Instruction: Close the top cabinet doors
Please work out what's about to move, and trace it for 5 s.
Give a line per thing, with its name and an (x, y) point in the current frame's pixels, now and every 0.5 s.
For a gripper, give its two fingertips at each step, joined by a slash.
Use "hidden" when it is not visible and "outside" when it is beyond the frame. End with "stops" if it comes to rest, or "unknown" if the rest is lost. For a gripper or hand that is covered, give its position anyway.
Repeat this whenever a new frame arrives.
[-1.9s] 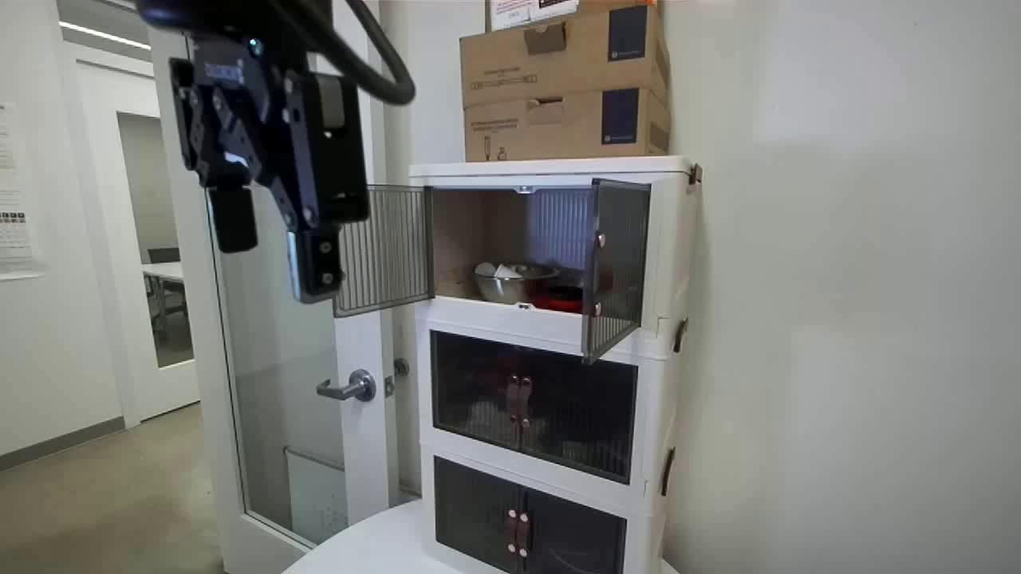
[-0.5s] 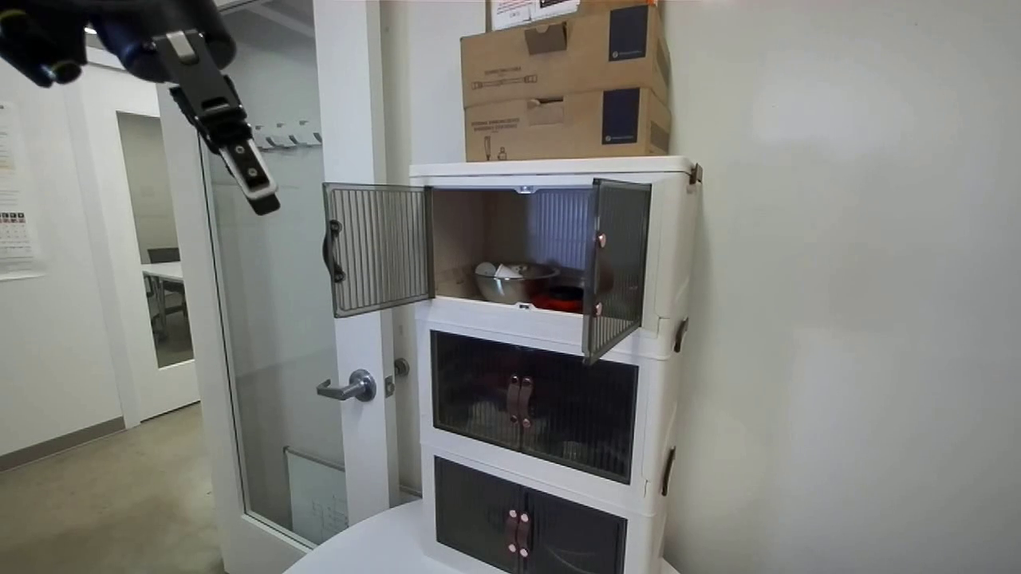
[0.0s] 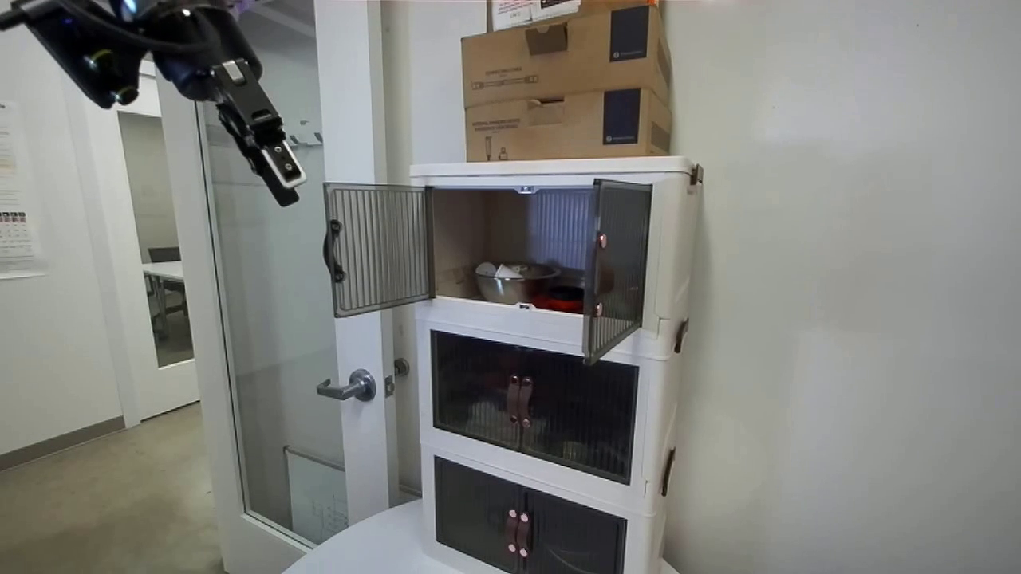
ribbed translucent cabinet door: (380, 247) (380, 247) (380, 247) (380, 247) (380, 247) (380, 247) (383, 248) (409, 250) (438, 250) (444, 249) (469, 246)
gripper: (301, 184)/(296, 202) (296, 174)/(284, 185) (292, 191)/(284, 194) (287, 208)/(287, 208) (306, 237)/(306, 237) (340, 240)/(340, 240) (365, 242)/(365, 242) (395, 239)/(395, 239) (385, 255)/(385, 255) (383, 271)/(383, 271) (516, 214)/(516, 214)

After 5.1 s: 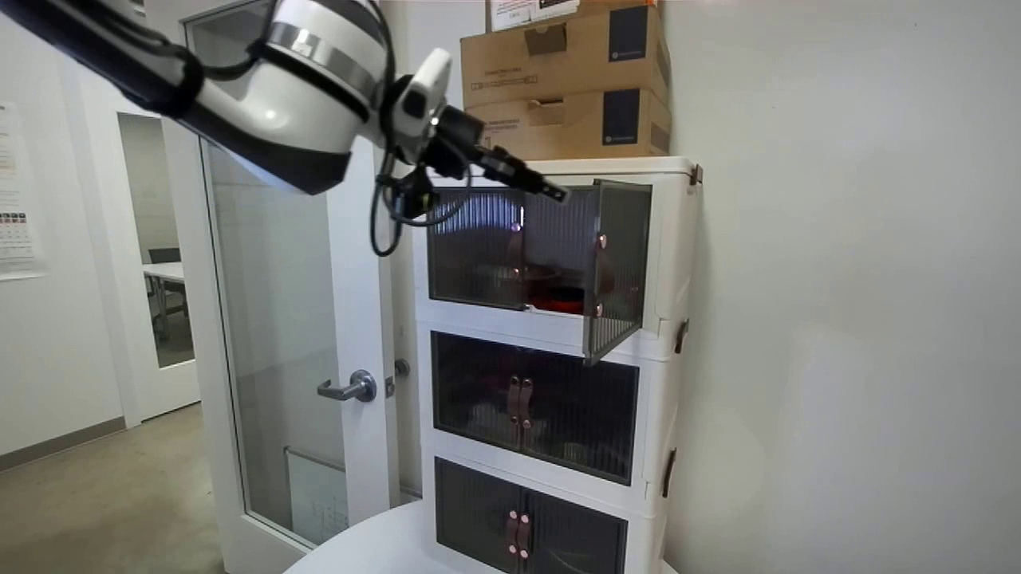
ribbed translucent cabinet door: (619, 265) (638, 268) (635, 268) (635, 268) (635, 268) (635, 268) (635, 268) (635, 268) (635, 268) (614, 264) (581, 257)
gripper: (562, 196)/(562, 196) (636, 189)/(636, 189) (581, 168)/(581, 168) (562, 136)/(562, 136) (645, 135)/(645, 135) (778, 173)/(778, 173) (823, 212)/(823, 212) (817, 287)/(817, 287) (832, 319)/(832, 319) (661, 274)/(661, 274) (482, 235)/(482, 235)

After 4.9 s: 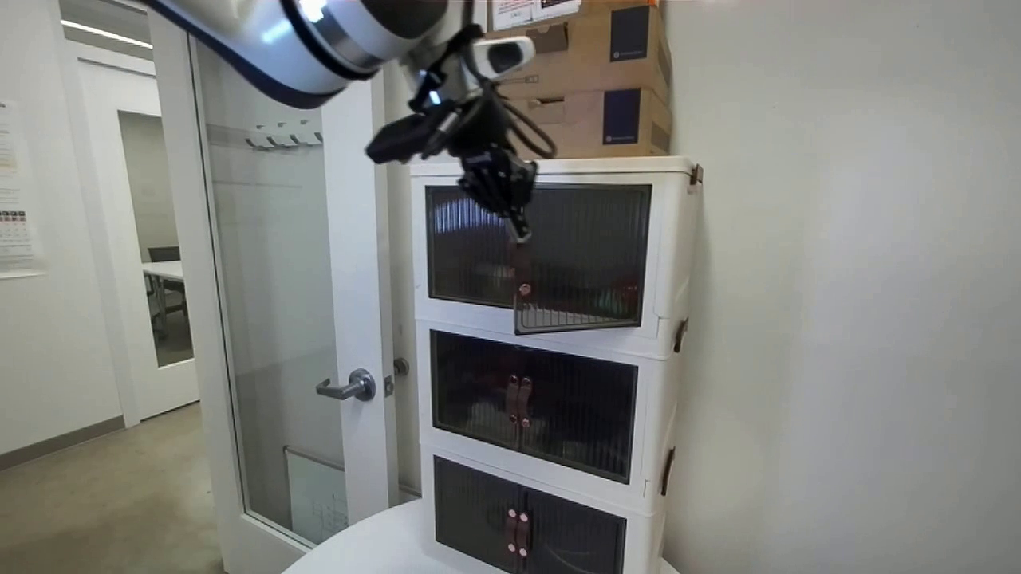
gripper: (525, 239)/(525, 239) (421, 244)/(421, 244) (496, 247)/(496, 247) (563, 246)/(563, 246) (559, 247)/(559, 247) (529, 212)/(529, 212) (553, 213)/(553, 213) (568, 221)/(568, 221) (557, 234)/(557, 234) (544, 247)/(544, 247) (548, 247)/(548, 247)

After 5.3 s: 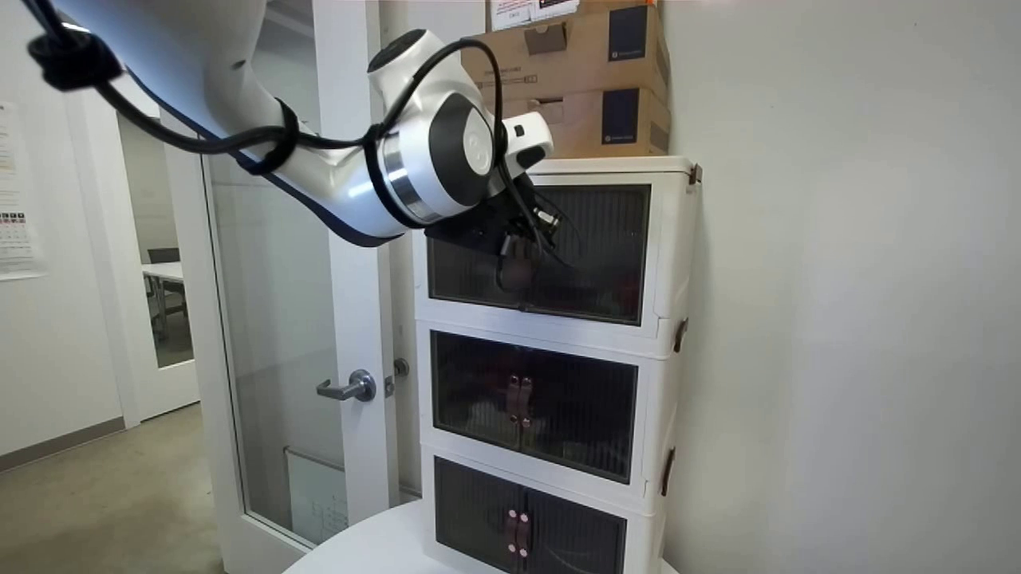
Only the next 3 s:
gripper: (548, 249)/(548, 249) (553, 255)/(542, 252) (565, 259)/(527, 262) (496, 296)/(444, 306) (410, 322)/(337, 326) (384, 276)/(285, 281) (341, 255)/(248, 247)

